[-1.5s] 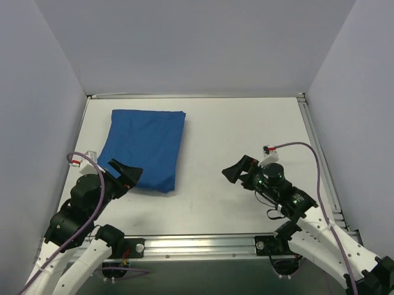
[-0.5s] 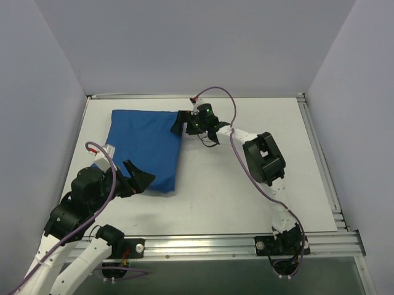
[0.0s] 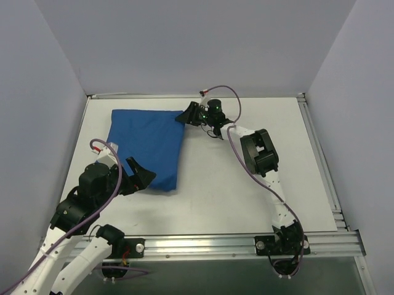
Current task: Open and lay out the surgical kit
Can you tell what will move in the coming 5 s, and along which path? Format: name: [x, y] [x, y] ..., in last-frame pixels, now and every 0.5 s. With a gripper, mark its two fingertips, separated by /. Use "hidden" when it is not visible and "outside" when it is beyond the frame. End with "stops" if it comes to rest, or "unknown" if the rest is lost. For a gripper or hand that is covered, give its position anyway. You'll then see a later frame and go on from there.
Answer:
blue cloth wrap: [145, 148] [169, 147] [193, 146] [210, 145] stops
robot's left gripper: [140, 179]/[156, 173] [143, 180]/[157, 174] [154, 177]/[166, 171] [166, 166]/[180, 164] [174, 170]/[186, 170] [175, 175]/[187, 176] [177, 175]/[189, 176] [176, 162]/[191, 165] [195, 147]/[212, 156] [208, 148]/[224, 158] [216, 142]/[234, 151]
robot's right gripper: [178, 120]/[181, 120] [190, 122]/[191, 123] [244, 141]/[245, 141] [243, 161]/[257, 167] [245, 163]/[258, 168] [247, 154]/[261, 158] [242, 158]/[254, 161] [242, 157]/[242, 157] [229, 147]/[230, 147] [225, 141]/[225, 141] [225, 140]/[225, 140]

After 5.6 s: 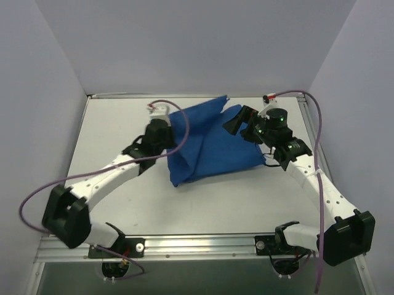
blue cloth wrap: [211, 143] [162, 143] [166, 155] [166, 155] [166, 155] [176, 154] [188, 153] [201, 151] [201, 150] [201, 150] [201, 144]
robot's left gripper: [173, 135]/[173, 135] [91, 175]/[107, 158] [112, 170]/[127, 155] [121, 175]/[134, 159] [121, 176]/[132, 160] [124, 180]/[135, 164] [126, 180]/[136, 164] [126, 179]/[136, 163] [140, 164]/[140, 164] [144, 155]/[144, 155] [141, 140]/[141, 139]
robot's right gripper: [223, 126]/[238, 131] [187, 153]/[202, 149] [166, 173]/[178, 163] [167, 178]/[178, 168] [173, 172]/[177, 169] [177, 167]/[178, 167] [260, 115]/[260, 115] [316, 132]/[326, 138] [265, 130]/[265, 130] [252, 145]/[252, 145] [243, 138]/[243, 138]

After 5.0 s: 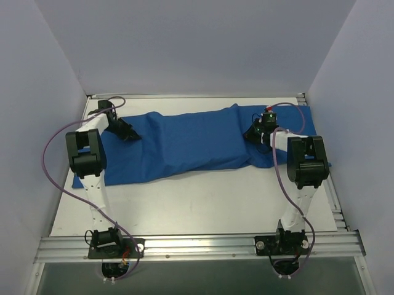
robot's left gripper: [140, 138]/[141, 138] [128, 142]/[136, 134] [131, 152]/[137, 149] [124, 169]/[124, 169] [123, 172]/[123, 172] [120, 158]/[123, 157] [124, 158]/[128, 156] stops
robot's right gripper: [243, 137]/[243, 137] [238, 130]/[248, 137] [259, 106]/[263, 109] [265, 156]/[265, 156] [271, 152]/[272, 152] [271, 91]/[281, 98] [268, 100]/[280, 108] [270, 104]/[280, 109] [271, 103]/[280, 108] [275, 105]/[276, 106] [275, 105]/[275, 105]

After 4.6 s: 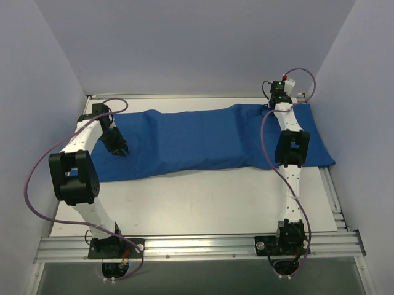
robot's left gripper: [126, 156]/[129, 153] [125, 155]/[129, 153] [125, 155]/[129, 153] [125, 157]/[129, 155] [124, 155]/[128, 153] [121, 154]/[127, 150] [124, 161]/[131, 155] [128, 150]/[135, 143] [130, 154]/[136, 147] [130, 156]/[137, 149] [113, 152]/[124, 142]
robot's right gripper: [276, 105]/[276, 105] [273, 104]/[275, 105] [271, 103]/[275, 105] [274, 104]/[274, 104] [280, 100]/[280, 100] [288, 142]/[288, 142] [269, 150]/[283, 160] [193, 120]/[206, 119] [181, 123]/[191, 121] [177, 128]/[178, 127] [161, 158]/[162, 158]

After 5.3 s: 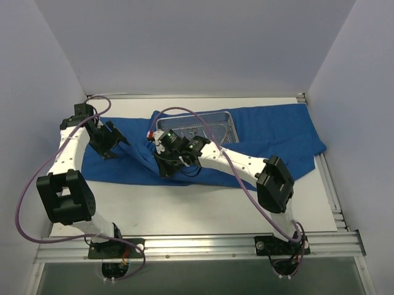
blue cloth wrap: [203, 147] [203, 147] [203, 148] [201, 151] [197, 155] [197, 155] [196, 155] [196, 152] [197, 148] stops
robot's left gripper: [119, 157]/[130, 144] [127, 156]/[137, 143] [136, 154]/[136, 154] [128, 186]/[128, 186] [121, 197]/[134, 186] [125, 151]/[125, 151] [130, 143]/[130, 143] [133, 142]/[133, 142] [135, 133]/[135, 133] [127, 123]/[129, 121] [133, 126]/[136, 124]
robot's right gripper: [160, 175]/[160, 175] [163, 175]/[163, 175] [163, 171]/[171, 167] [191, 127]/[204, 127] [236, 107]/[248, 113] [251, 115]/[251, 115] [250, 126]/[250, 126] [262, 131]/[262, 131] [262, 121]/[262, 121] [262, 112]/[262, 112] [262, 110]/[262, 110]

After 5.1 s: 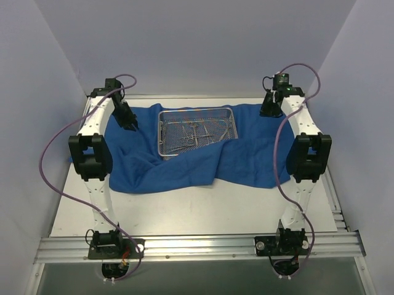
blue cloth wrap: [197, 145] [197, 144] [198, 140] [198, 136] [197, 136] [197, 136] [197, 136] [197, 136] [197, 136] [198, 137] [209, 147]
wire mesh tray of surgical instruments: [198, 133] [198, 131] [199, 127] [200, 123] stops
robot's left gripper: [135, 130]/[138, 128] [140, 145]/[142, 144] [138, 139]/[139, 138] [138, 129]/[138, 128] [127, 129]/[128, 127] [118, 127]/[121, 123] [115, 146]/[122, 138] [121, 151]/[128, 143] [122, 152]/[129, 144] [123, 155]/[130, 147] [118, 164]/[125, 155]
robot's right gripper: [260, 114]/[260, 114] [256, 139]/[257, 139] [260, 129]/[261, 129] [262, 126]/[263, 126] [260, 124]/[263, 125] [256, 117]/[266, 122] [285, 119]/[299, 128] [282, 144]/[294, 150] [282, 159]/[291, 163] [293, 168]/[293, 168] [332, 183]/[340, 193]

